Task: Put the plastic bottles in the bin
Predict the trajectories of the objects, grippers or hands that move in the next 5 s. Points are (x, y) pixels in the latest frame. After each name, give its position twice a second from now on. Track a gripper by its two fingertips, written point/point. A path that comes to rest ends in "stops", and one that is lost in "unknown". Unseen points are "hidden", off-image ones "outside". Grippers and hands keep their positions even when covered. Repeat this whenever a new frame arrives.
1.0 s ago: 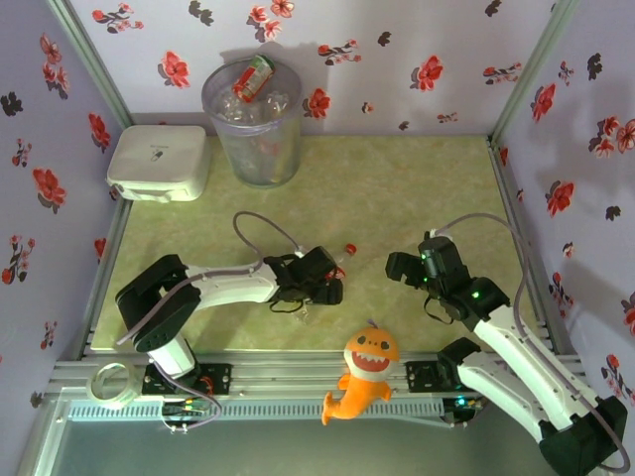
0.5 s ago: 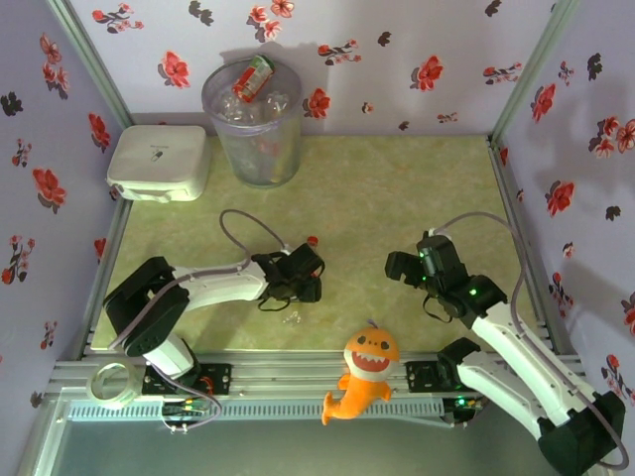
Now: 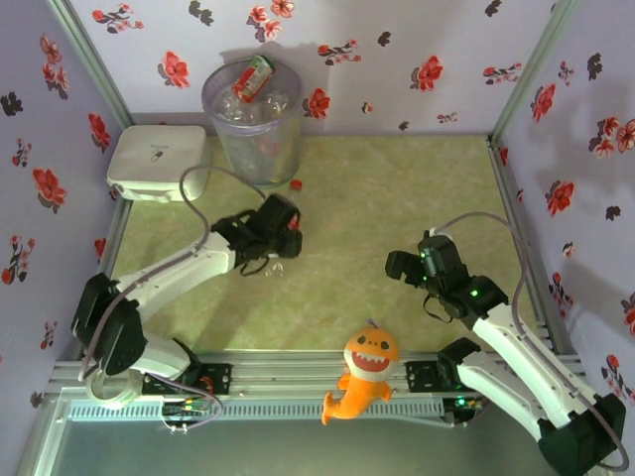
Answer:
clear plastic bottle with red cap and red label: (285, 230) (265, 118) (249, 38) (246, 49) (247, 69) (246, 74) (242, 72) (237, 71) (235, 74) (257, 92) (257, 92)
robot's left gripper: (279, 240)/(294, 242) (244, 108)/(260, 111) (232, 59)/(246, 63) (223, 69)/(235, 75) (216, 68)/(247, 89) (221, 54)/(255, 78) (206, 53)/(230, 57) (213, 82)/(230, 80) (221, 93)/(236, 92) (233, 97)/(257, 101) (228, 93)/(256, 96)
robot's right gripper: (395, 259)/(428, 267) (400, 261)/(433, 270) (409, 268)/(442, 277) stops

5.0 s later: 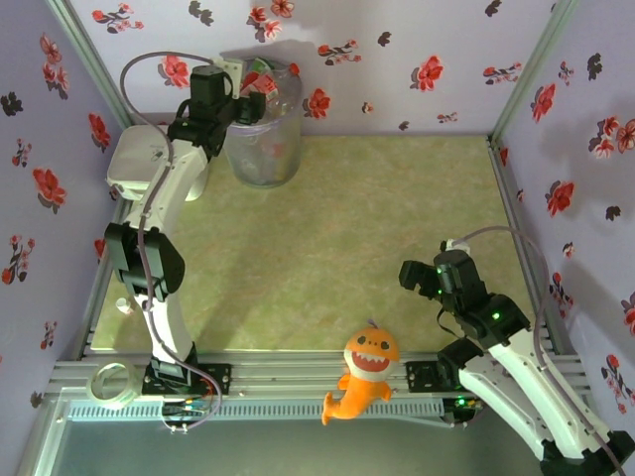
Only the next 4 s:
robot's left gripper: (229, 93)/(256, 97) (199, 121)/(236, 124) (176, 211)/(215, 208) (165, 246)/(201, 240) (162, 233)/(197, 226) (169, 226)/(203, 220) stops
robot's right gripper: (409, 267)/(443, 275) (407, 263)/(441, 271) (412, 238)/(451, 243) (432, 246)/(471, 252) (448, 240)/(485, 252) (443, 233)/(478, 242) (431, 216)/(466, 224) stops

